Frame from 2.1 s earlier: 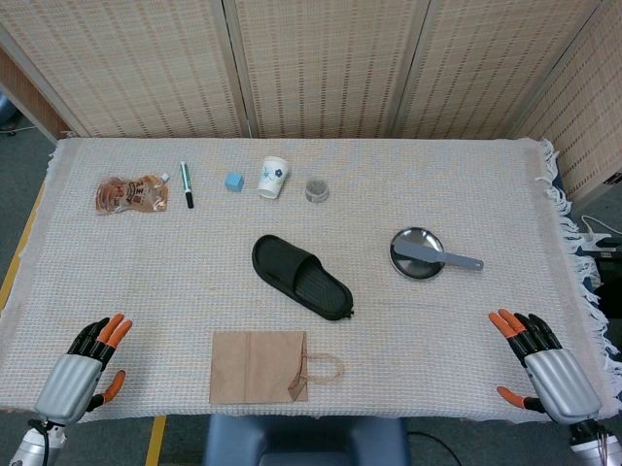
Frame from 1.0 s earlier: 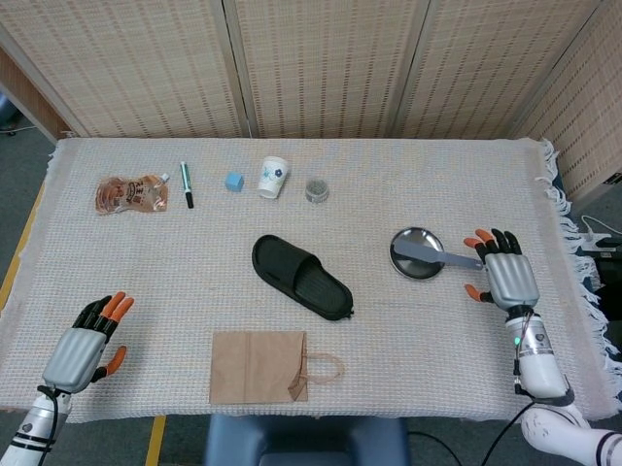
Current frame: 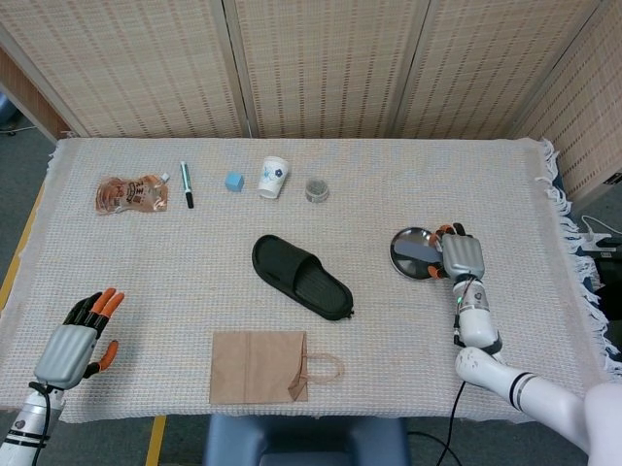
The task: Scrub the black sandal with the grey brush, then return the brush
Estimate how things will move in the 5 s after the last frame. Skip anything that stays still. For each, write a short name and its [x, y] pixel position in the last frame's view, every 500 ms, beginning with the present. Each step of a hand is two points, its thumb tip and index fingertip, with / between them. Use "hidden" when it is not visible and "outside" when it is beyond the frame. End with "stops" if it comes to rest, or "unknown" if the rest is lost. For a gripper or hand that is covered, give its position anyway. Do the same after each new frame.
grey brush: [435, 255] [435, 255] [434, 258] [432, 261] [430, 261] [433, 259] [434, 250] [426, 244] [392, 253] [374, 255] [358, 253]
left hand: [116, 342]/[122, 294] [115, 342]/[121, 294] [113, 341]/[120, 293] [112, 341]/[119, 293] [112, 341]/[119, 293] [113, 342]/[120, 295] [159, 322]/[175, 279] [225, 285]/[246, 248] [247, 293]/[269, 257] [254, 297]/[279, 264] [256, 298]/[281, 266]
right hand: [430, 268]/[431, 240] [422, 267]/[424, 241] [419, 268]/[420, 242] [415, 269]/[415, 243] [412, 266]/[413, 242] [414, 263]/[414, 238] [416, 257]/[413, 231] [409, 253]/[403, 228] [378, 263]/[370, 239] [361, 265]/[353, 241] [344, 262]/[336, 238]

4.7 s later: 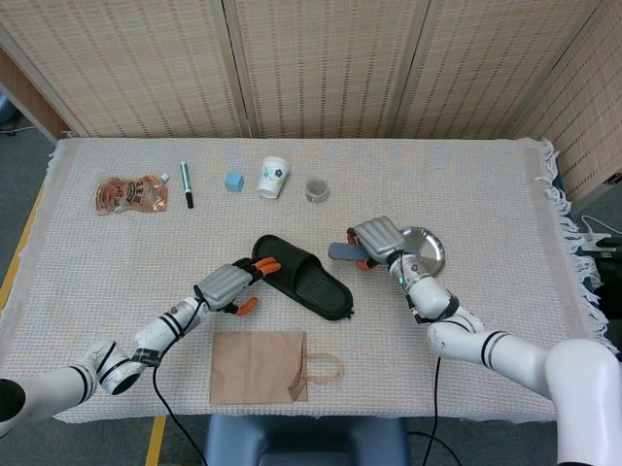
grey brush: [371, 253] [349, 252] [345, 255] [338, 256] [336, 258] [335, 258] [339, 259] [342, 256] [357, 230] [419, 235] [443, 250]
black sandal: [302, 278] [302, 278] [303, 278] [302, 279] [301, 281] [300, 283] [301, 286] [303, 291] stops
left hand: [256, 299]/[281, 266] [257, 298]/[281, 266] [255, 297]/[281, 265] [255, 296]/[280, 264] [255, 295]/[281, 263] [257, 295]/[283, 264] [258, 294]/[283, 263] [257, 294]/[283, 263] [249, 287]/[273, 255] [190, 294]/[208, 254] [134, 308]/[143, 265]
right hand: [358, 263]/[350, 239] [335, 261]/[328, 237] [332, 264]/[324, 239] [326, 264]/[318, 240] [324, 265]/[315, 241] [322, 265]/[314, 242] [326, 268]/[316, 245] [330, 266]/[318, 244] [344, 241]/[332, 217] [401, 247]/[391, 223] [424, 261]/[413, 237]

